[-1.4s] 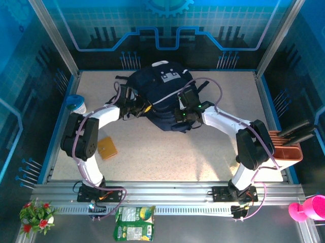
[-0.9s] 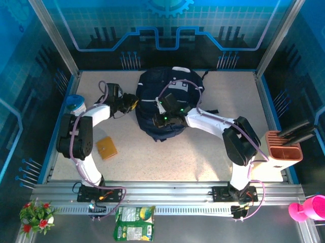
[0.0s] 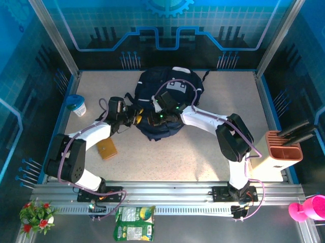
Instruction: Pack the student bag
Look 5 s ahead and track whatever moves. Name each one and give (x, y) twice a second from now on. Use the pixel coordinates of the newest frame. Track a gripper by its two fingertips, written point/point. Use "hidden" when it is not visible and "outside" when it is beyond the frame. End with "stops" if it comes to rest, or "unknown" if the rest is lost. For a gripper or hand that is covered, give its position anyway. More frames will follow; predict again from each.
left gripper: (141, 117)/(142, 109) (144, 114)/(144, 108) (147, 111)/(146, 107) (149, 108)/(147, 106) (146, 113)/(145, 108) (143, 117)/(143, 110) (143, 115)/(142, 111) (144, 112)/(143, 110) (145, 112)/(143, 110) (146, 113)/(144, 111) (149, 115)/(147, 113)
right gripper: (150, 123)/(149, 120) (161, 123)/(160, 121) (171, 123)/(171, 121) (180, 124)/(180, 121) (168, 125)/(168, 122) (156, 126)/(156, 124) (152, 127)/(151, 124) (164, 124)/(163, 121) (175, 117)/(174, 115) (181, 111)/(181, 108) (177, 109)/(177, 103)

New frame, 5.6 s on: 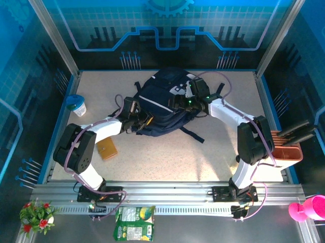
left gripper: (153, 117)/(151, 115) (155, 117)/(153, 115) (155, 117)/(153, 115) (155, 117)/(153, 115) (155, 117)/(153, 115) (156, 117)/(154, 114) (155, 114)/(151, 107) (173, 123)/(173, 115) (171, 124)/(172, 118) stops
right gripper: (169, 106)/(170, 99) (167, 112)/(168, 104) (169, 119)/(169, 112) (175, 120)/(174, 115) (173, 122)/(172, 120) (168, 126)/(167, 123) (178, 119)/(178, 109) (184, 112)/(186, 103) (184, 111)/(187, 103) (184, 108)/(189, 101) (179, 109)/(183, 104)

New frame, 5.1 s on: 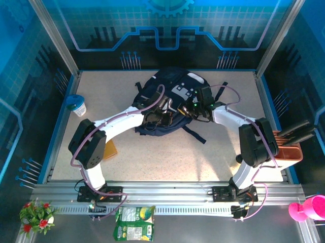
navy blue backpack: (172, 101) (173, 101) (174, 105) (176, 107) (175, 107) (174, 105) (174, 105) (174, 105) (176, 104) stops
left gripper: (170, 121)/(170, 119) (153, 116)/(153, 113) (167, 122)/(168, 119) (179, 125)/(180, 122) (180, 125)/(181, 123) (176, 127)/(177, 125) (165, 129)/(166, 127) (158, 123)/(158, 121) (155, 115)/(155, 112) (148, 117)/(146, 111) (128, 135)/(123, 127)
right gripper: (178, 109)/(181, 105) (181, 110)/(183, 108) (192, 104)/(194, 101) (199, 109)/(202, 105) (192, 114)/(197, 108) (193, 113)/(195, 110) (194, 113)/(196, 110) (194, 114)/(196, 111) (192, 112)/(195, 107) (185, 109)/(190, 101) (174, 106)/(176, 97)

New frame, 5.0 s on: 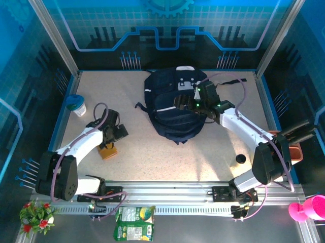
tan leather wallet: (107, 148) (113, 146) (132, 135) (133, 134) (133, 134) (133, 134) (133, 134) (133, 133) (145, 122) (181, 103) (209, 100)
left gripper: (127, 135)/(123, 127) (129, 135)/(125, 127) (141, 122)/(136, 114) (129, 122)/(123, 115) (128, 133)/(124, 128) (127, 135)/(125, 132) (127, 135)/(125, 132) (127, 134)/(125, 131) (133, 124)/(130, 119) (156, 115)/(156, 107) (179, 124)/(184, 117)
right gripper: (174, 106)/(176, 97) (170, 109)/(172, 100) (158, 118)/(159, 108) (141, 127)/(142, 119) (135, 131)/(136, 124) (133, 132)/(134, 126) (134, 132)/(135, 128) (134, 131)/(135, 128) (148, 121)/(148, 118) (183, 106)/(184, 103) (209, 105)/(211, 102)

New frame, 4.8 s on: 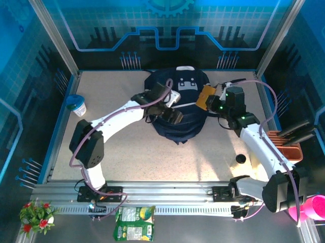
tan leather wallet: (206, 98) (213, 103) (214, 105) (215, 106) (203, 107) (193, 105) (191, 104) (189, 102) (188, 102) hidden hidden
left gripper: (178, 124)/(183, 116) (180, 125)/(186, 120) (178, 119)/(184, 114) (177, 114)/(181, 111) (181, 107)/(183, 104) (183, 105)/(185, 102) (183, 104)/(185, 102) (183, 104)/(184, 101) (183, 104)/(184, 101) (178, 105)/(178, 96) (164, 107)/(161, 100)
right gripper: (206, 104)/(208, 101) (213, 108)/(215, 105) (214, 109)/(215, 106) (214, 110)/(216, 107) (204, 109)/(206, 106) (194, 107)/(196, 104) (192, 106)/(194, 103) (190, 105)/(193, 101) (190, 108)/(195, 101) (198, 108)/(203, 101) (192, 109)/(196, 100)

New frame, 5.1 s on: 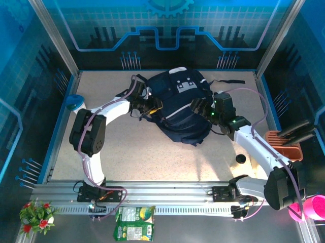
navy blue backpack: (181, 105) (181, 105) (179, 105) (175, 104) (170, 101) (168, 100) (168, 100) (169, 100) (170, 101) (169, 100) (167, 99)
left gripper: (162, 108)/(159, 101) (165, 107)/(161, 100) (163, 109)/(161, 106) (161, 109)/(159, 107) (159, 108)/(157, 105) (158, 107)/(156, 105) (158, 107)/(156, 105) (158, 107)/(156, 105) (160, 107)/(158, 105) (158, 107)/(156, 104) (155, 106)/(153, 103)
right gripper: (190, 109)/(194, 100) (189, 109)/(193, 100) (184, 113)/(188, 104) (181, 116)/(184, 107) (173, 117)/(175, 108) (163, 122)/(164, 114) (157, 123)/(158, 117) (158, 122)/(158, 119) (170, 126)/(170, 124) (173, 126)/(173, 123) (174, 124)/(174, 122)

